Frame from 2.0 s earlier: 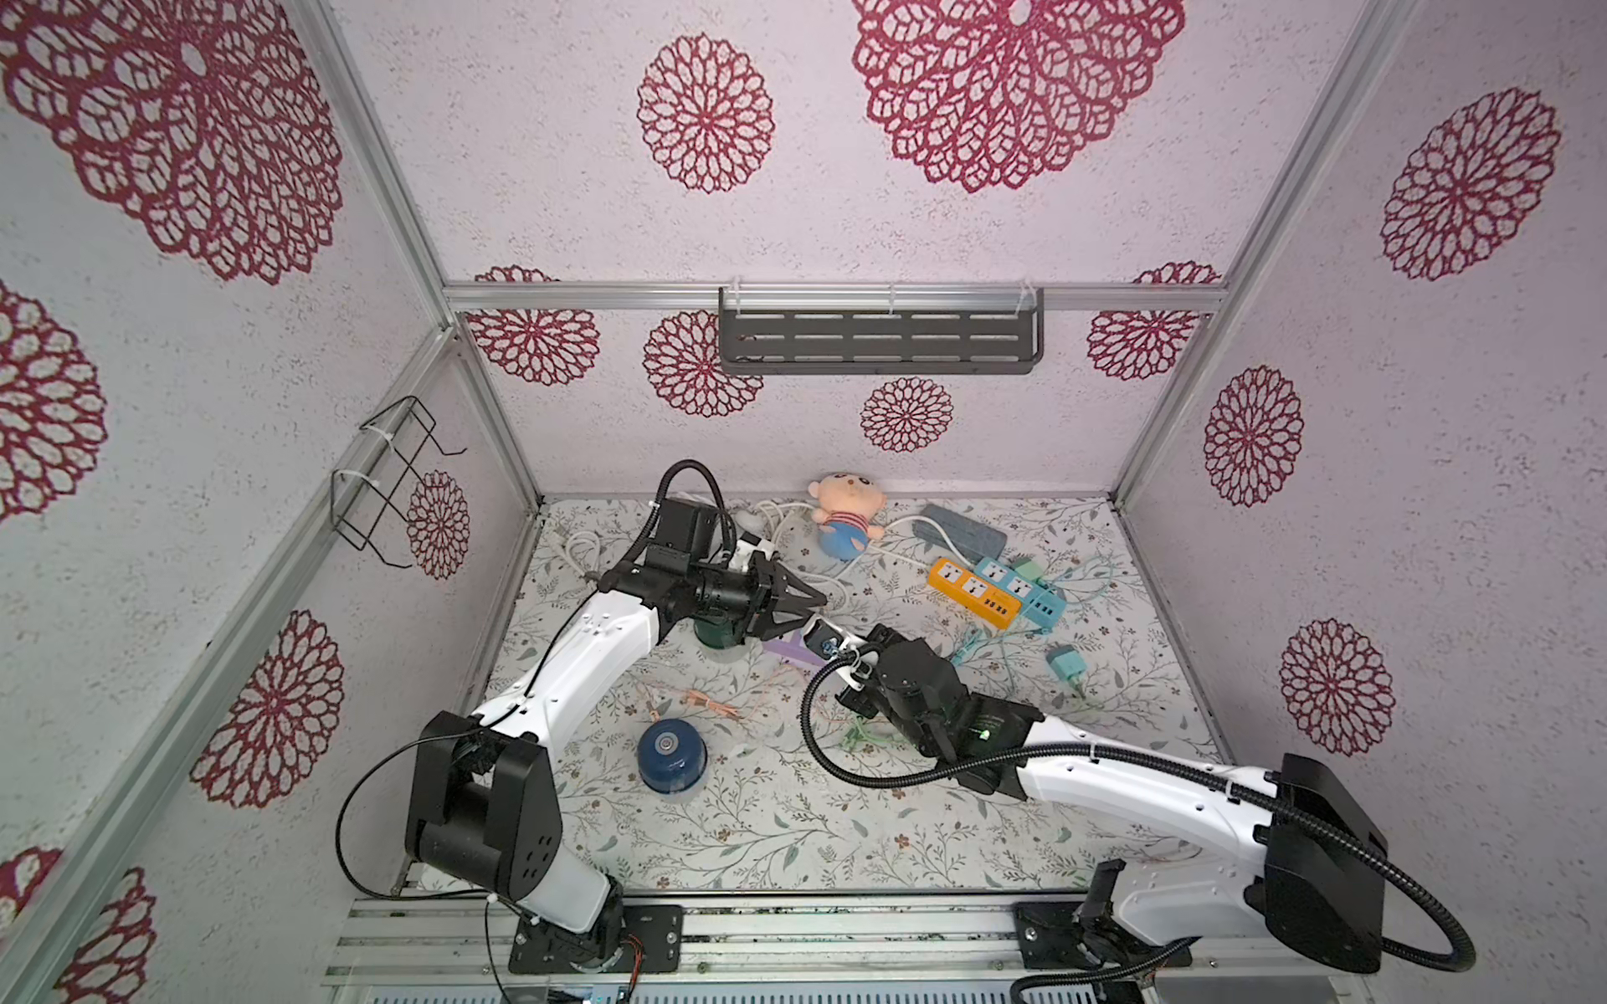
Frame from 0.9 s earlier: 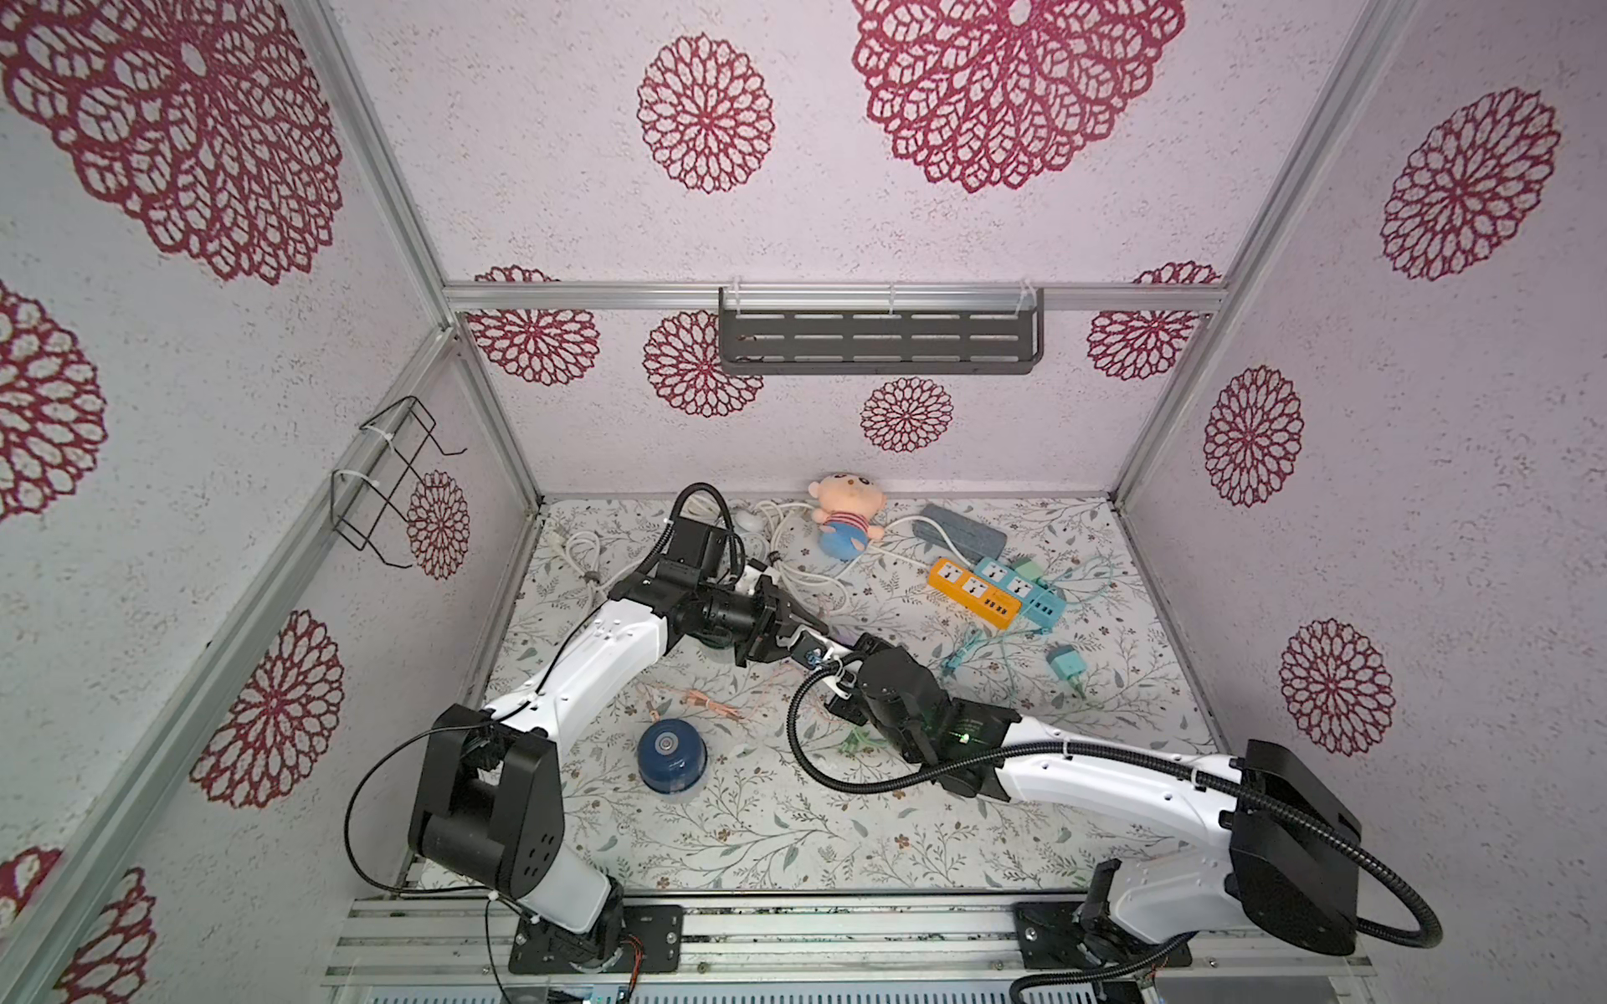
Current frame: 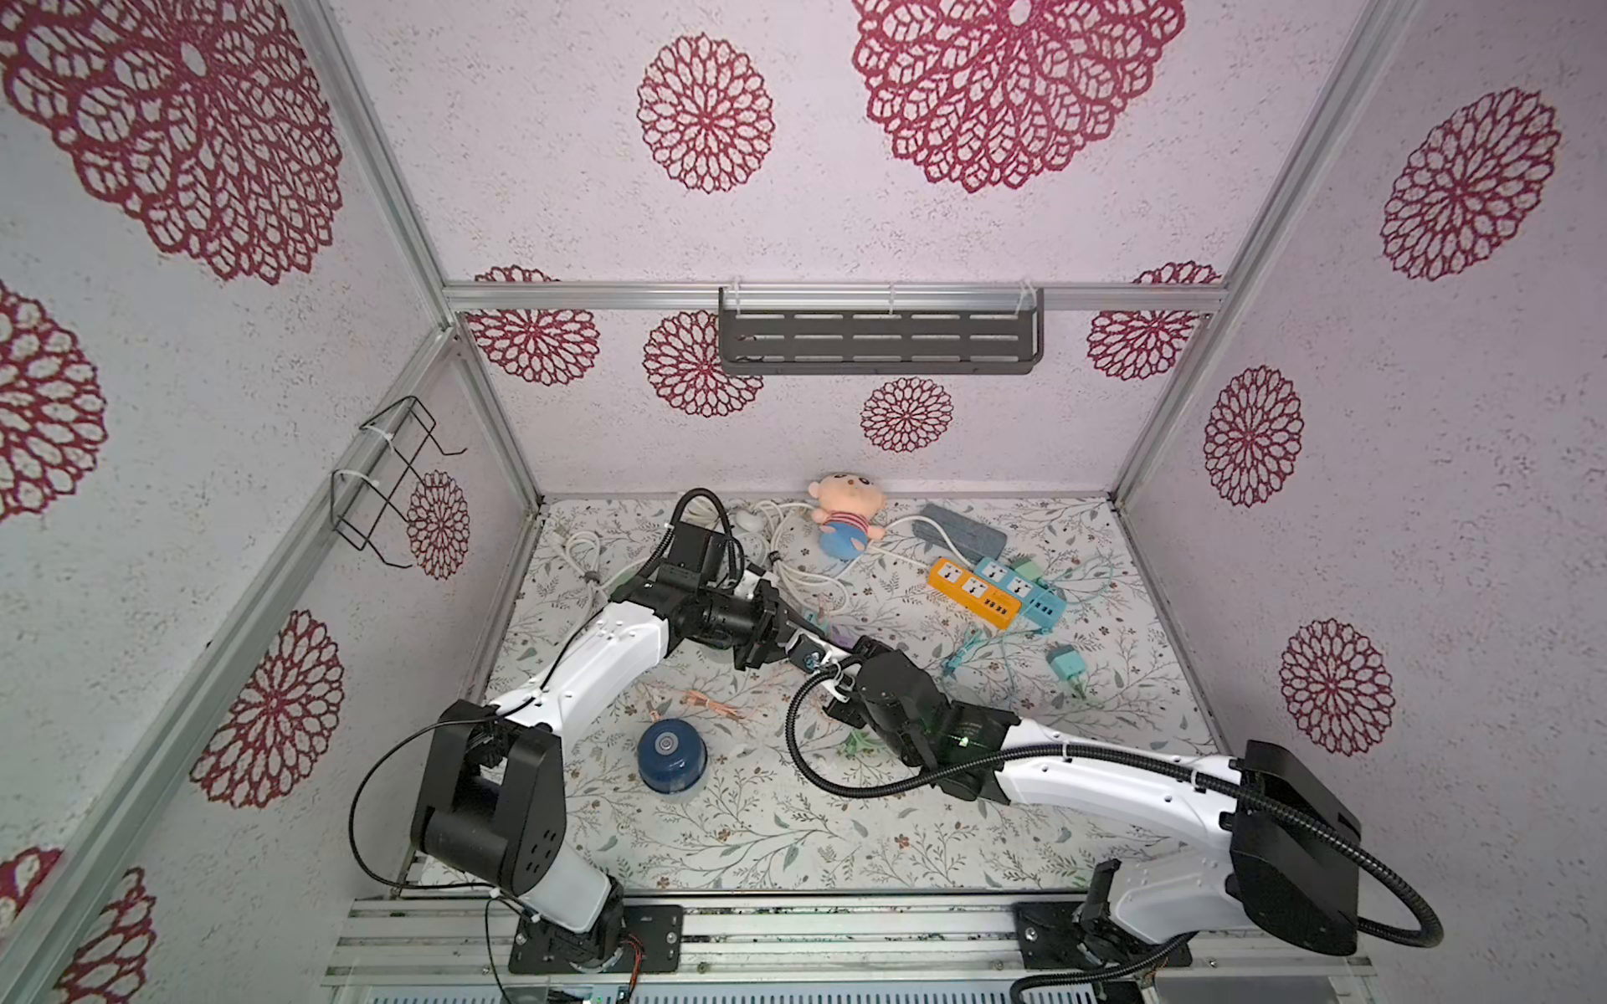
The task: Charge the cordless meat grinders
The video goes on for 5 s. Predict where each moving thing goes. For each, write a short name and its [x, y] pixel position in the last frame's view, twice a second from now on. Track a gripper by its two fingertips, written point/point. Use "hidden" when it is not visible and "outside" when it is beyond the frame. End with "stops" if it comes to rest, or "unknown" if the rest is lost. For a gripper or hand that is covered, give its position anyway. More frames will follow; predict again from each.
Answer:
robot's left gripper: [819, 644]/[823, 637] [820, 643]/[823, 639] [825, 621]/[828, 617] [824, 618]/[826, 616] [822, 616]/[825, 614] [819, 630]/[822, 628] [819, 631]/[822, 628] [719, 605]/[765, 584] [683, 612]/[741, 599] [693, 621]/[752, 616] [701, 626]/[755, 626]
robot's right gripper: [827, 648]/[828, 646] [827, 653]/[832, 646] [821, 663]/[861, 622] [886, 620]/[928, 597] [860, 637]/[884, 618] [824, 648]/[841, 628] [824, 642]/[825, 640] [856, 649]/[858, 647] [871, 656]/[874, 654] stops

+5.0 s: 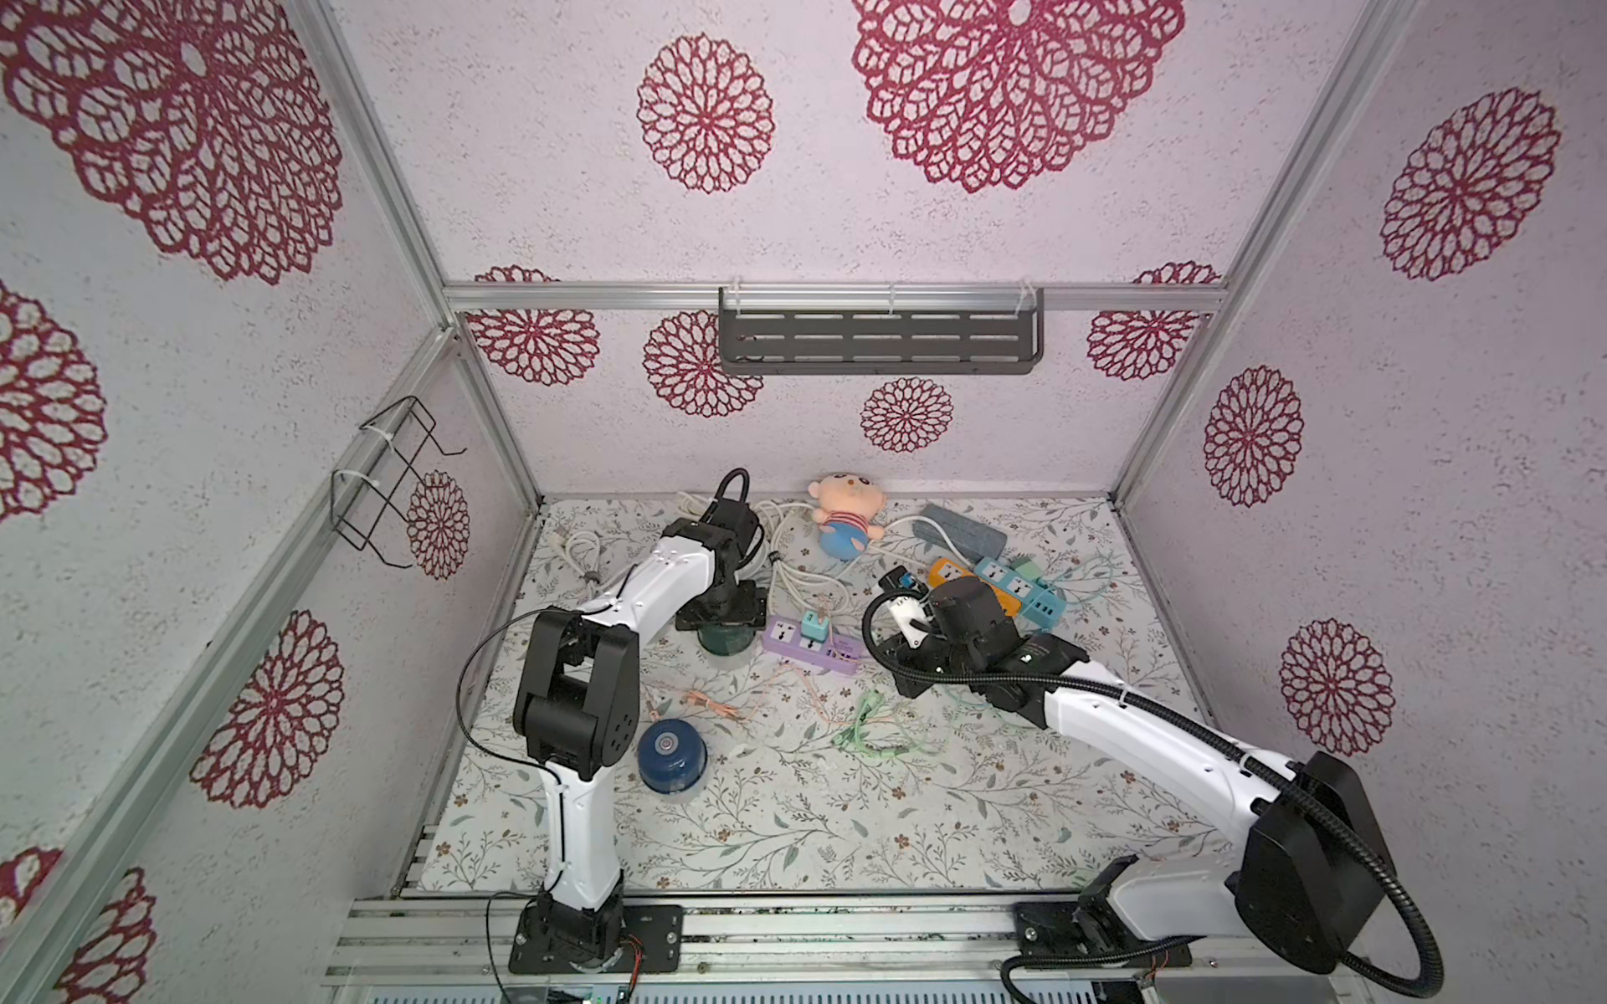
dark green meat grinder: [726, 630] [767, 655] [806, 718] [831, 763] [827, 761] [825, 762] [840, 766] [838, 766] [803, 768] hidden hidden
light green charging cable: [871, 728] [895, 692] [910, 688] [912, 693] [903, 684] [891, 689] [891, 693] hidden [883, 700] stops
robot's left gripper: [701, 626]/[755, 626] [719, 608]/[779, 614] [788, 717]/[844, 742] [809, 735]/[868, 768] [770, 728]/[833, 758] [800, 720]/[864, 740] [850, 706]/[912, 725] [813, 724]/[877, 750] [752, 757]/[818, 782] [746, 761]/[809, 780] [803, 729]/[862, 750]
robot's right gripper: [880, 651]/[883, 649] [919, 611]/[921, 610] [939, 596]/[942, 595] [943, 613]/[946, 612] [935, 629]/[938, 628] [918, 659]/[921, 658] [938, 662]/[941, 661] [935, 665]/[938, 664] [930, 669]/[933, 669] stops

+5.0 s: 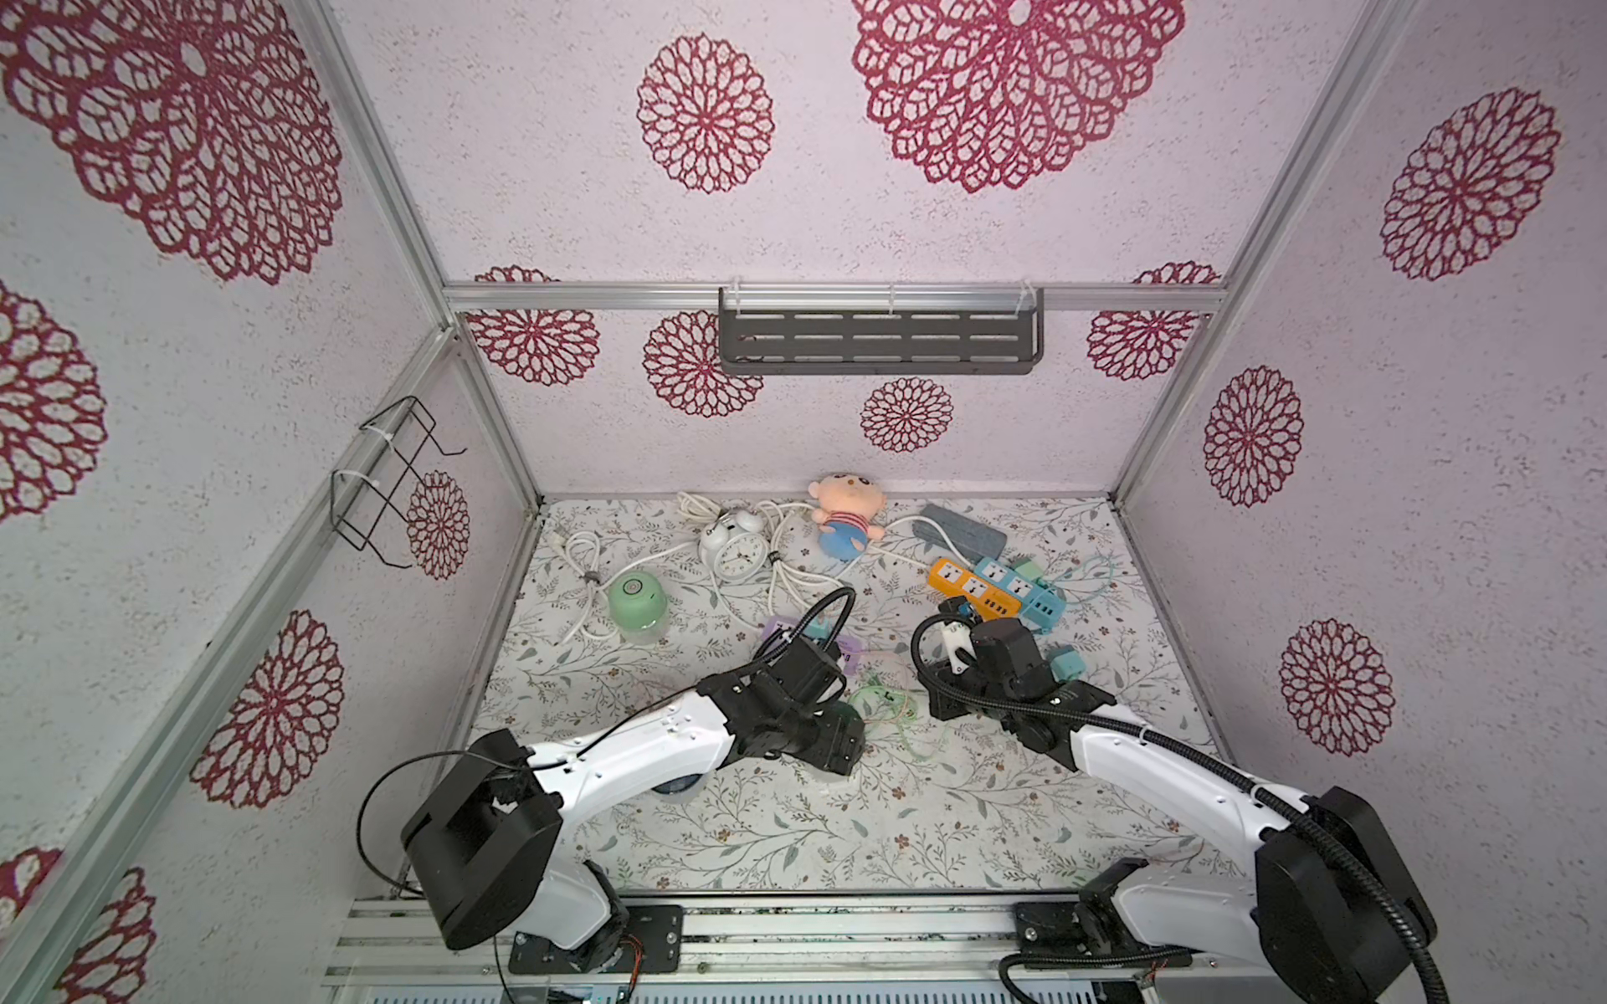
dark green meat grinder: hidden hidden [821, 725] [824, 725] [824, 725] [825, 724] [827, 722] [828, 720] [825, 717] [826, 709] [813, 684]
robot's left gripper: [803, 729]/[862, 750] [788, 722]/[849, 739] [741, 741]/[806, 756] [778, 754]/[836, 784] [786, 733]/[842, 764] [791, 723]/[848, 752] [794, 715]/[850, 742] [795, 713]/[851, 737] [789, 719]/[846, 744] [796, 715]/[847, 737] [772, 673]/[827, 698]
robot's right gripper: [922, 676]/[925, 676] [913, 676]/[916, 675] [906, 675]/[909, 674] [873, 685]/[875, 684] [840, 684]/[842, 683] [831, 695]/[833, 694] [834, 706]/[836, 706] [835, 704]/[838, 703] [834, 709]/[836, 708] [845, 708]/[848, 707] [869, 672]/[872, 670]

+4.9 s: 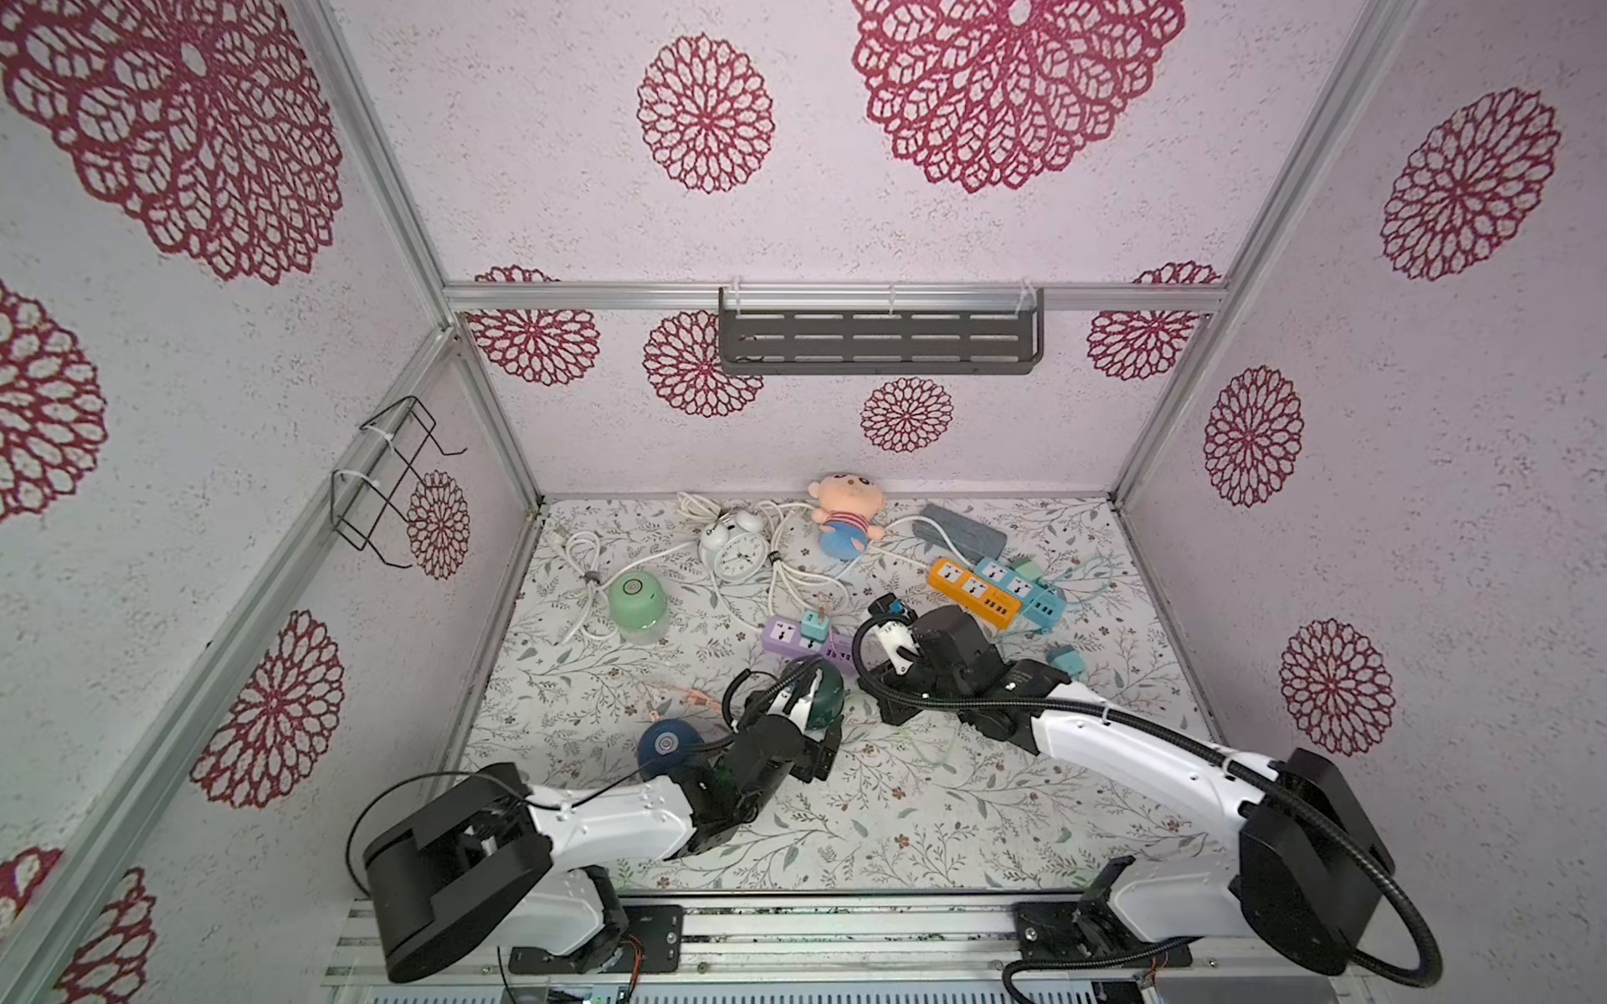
dark green meat grinder: [816, 695] [801, 641] [800, 638] [801, 640] [799, 640] [799, 640] [800, 640] [803, 640] [807, 642] [811, 649] [817, 655]
robot's left gripper: [784, 691]/[837, 717] [766, 626]/[819, 657] [767, 634]/[816, 672] [767, 633]/[816, 673] [767, 634]/[816, 674] [768, 634]/[816, 674] [771, 636]/[819, 677] [772, 637]/[821, 678] [776, 638]/[825, 680] [779, 643]/[828, 686] [784, 652]/[833, 695]
robot's right gripper: [862, 682]/[865, 681] [869, 651]/[871, 649] [847, 670]/[849, 667] [842, 674]/[844, 672] [839, 674]/[841, 671] [840, 675]/[842, 673] [844, 678]/[846, 675] [847, 678]/[849, 675] [850, 678]/[852, 675] [859, 681]/[860, 679] [864, 692]/[866, 690]

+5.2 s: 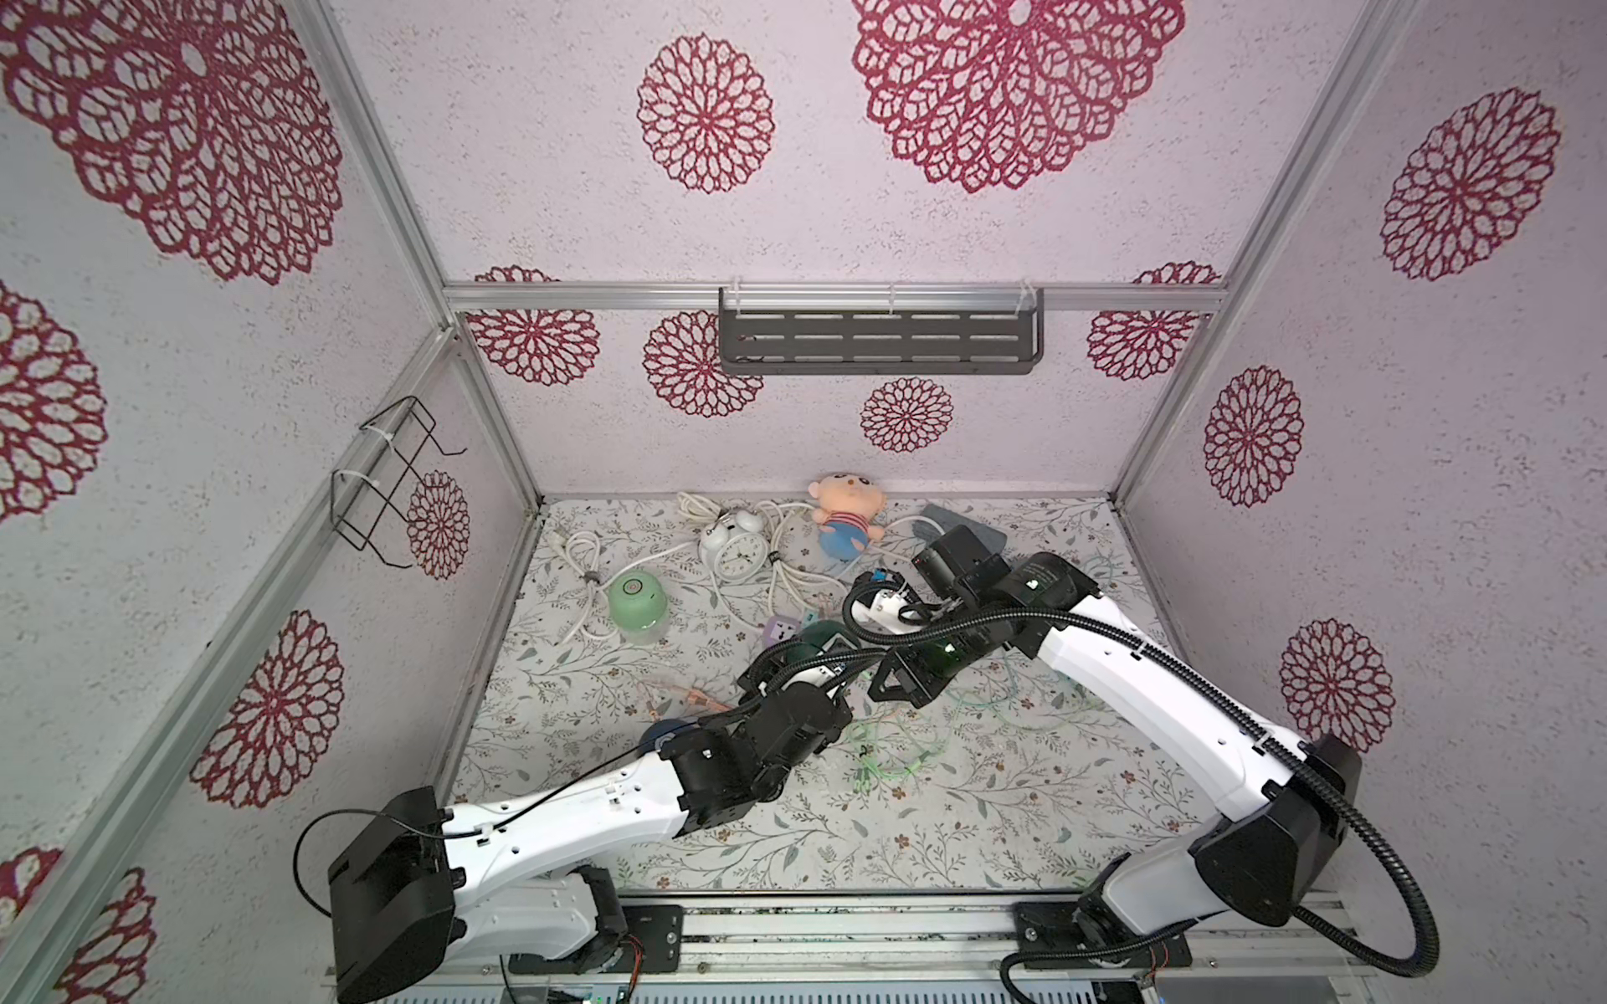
dark green meat grinder: [821, 655] [836, 645] [834, 636] [828, 638] [827, 638] [827, 638] [807, 643] [770, 652] [728, 638] stops
light green charging cable: [886, 756] [891, 748] [896, 740] [896, 737] [895, 732] [898, 728] [890, 734] [860, 733] [839, 728] stops
robot's left gripper: [791, 653]/[840, 695] [800, 656]/[850, 698] [795, 653]/[848, 691] [792, 650]/[848, 687] [794, 651]/[850, 686] [820, 670]/[873, 721] [810, 677]/[863, 726] [692, 654]/[771, 674] [647, 645]/[725, 650] [656, 651]/[731, 657] [666, 642]/[738, 642]
robot's right gripper: [871, 691]/[873, 689] [889, 670]/[891, 669] [884, 656]/[886, 654] [877, 655]/[879, 653] [877, 661]/[880, 659] [852, 643]/[854, 640] [840, 664]/[842, 662] [798, 666]/[800, 664] [746, 634]/[748, 633] [745, 667]/[765, 649] [784, 627]/[814, 606]

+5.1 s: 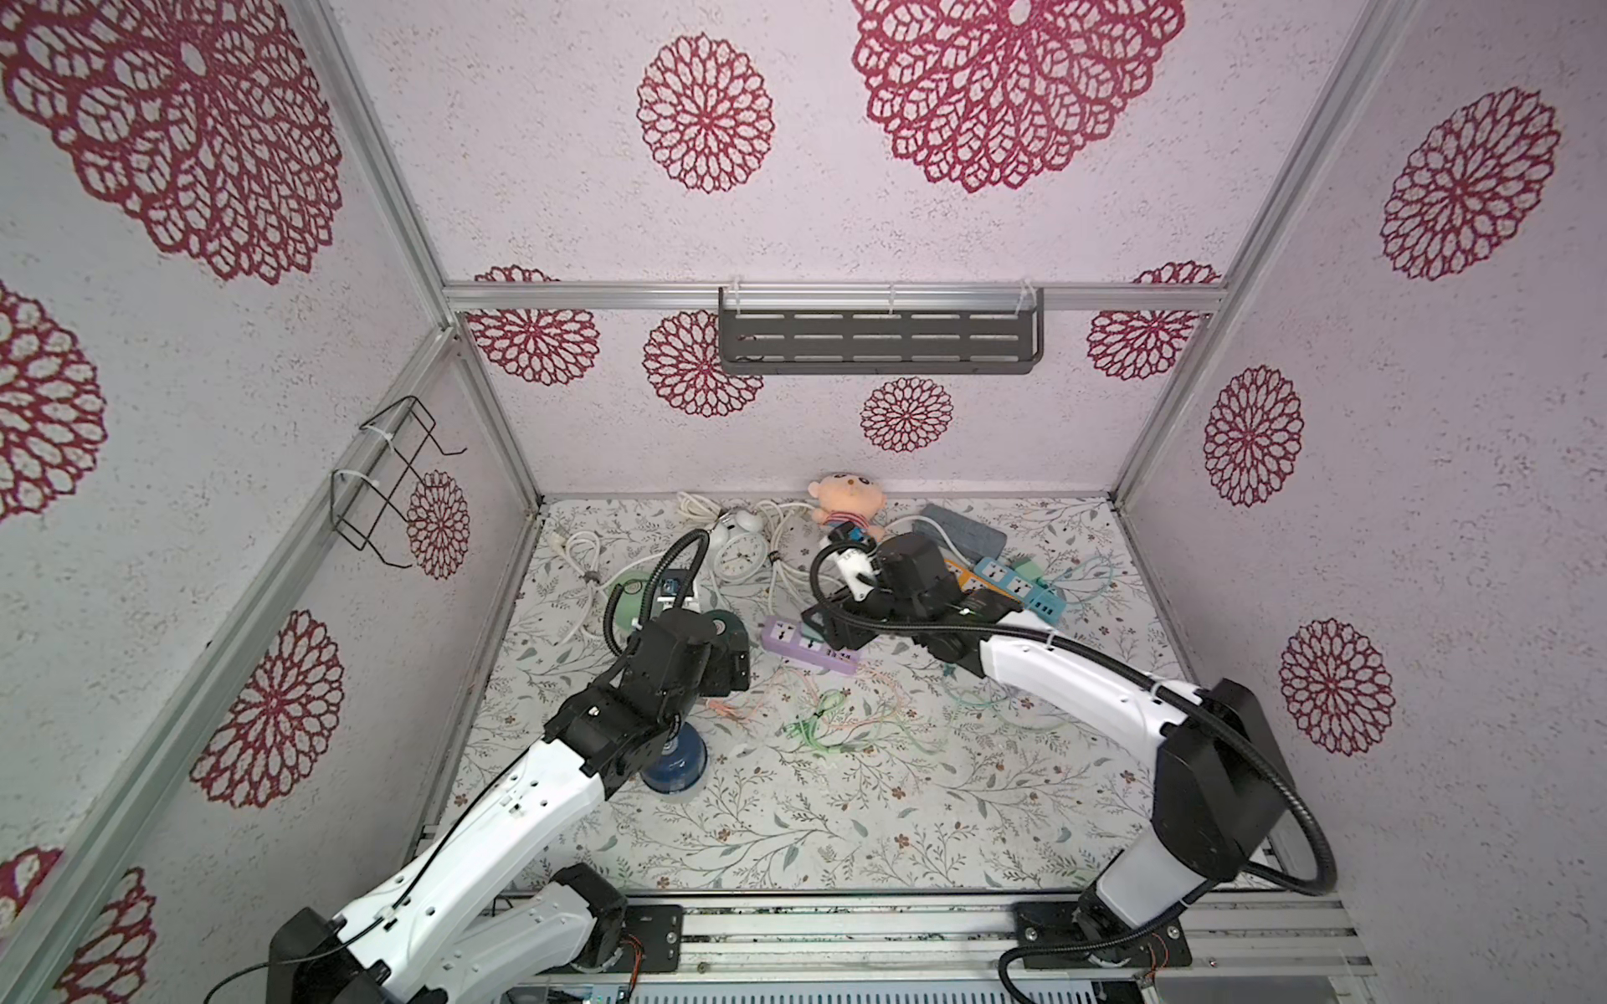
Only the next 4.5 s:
teal charger plug: hidden [1065, 663] hidden [1064, 663] [1062, 665] hidden [1055, 673] [1061, 680] [1045, 669] [985, 605]
robot's left gripper: [671, 637]/[741, 636] [769, 624]/[826, 630] [795, 623]/[850, 629] [786, 624]/[841, 630] [781, 630]/[836, 635] [782, 631]/[838, 634] [781, 634]/[836, 637] [794, 627]/[850, 631] [826, 613]/[880, 617] [859, 614]/[898, 607]
robot's right gripper: [807, 615]/[839, 596] [1042, 617]/[1085, 633] [1052, 668]/[1100, 687] [1055, 647]/[1096, 663] [1039, 647]/[1078, 661] [1023, 666]/[1066, 678] [1025, 674]/[1068, 684] [1049, 662]/[1084, 673] [1047, 678]/[1074, 687] [961, 578]/[986, 583]

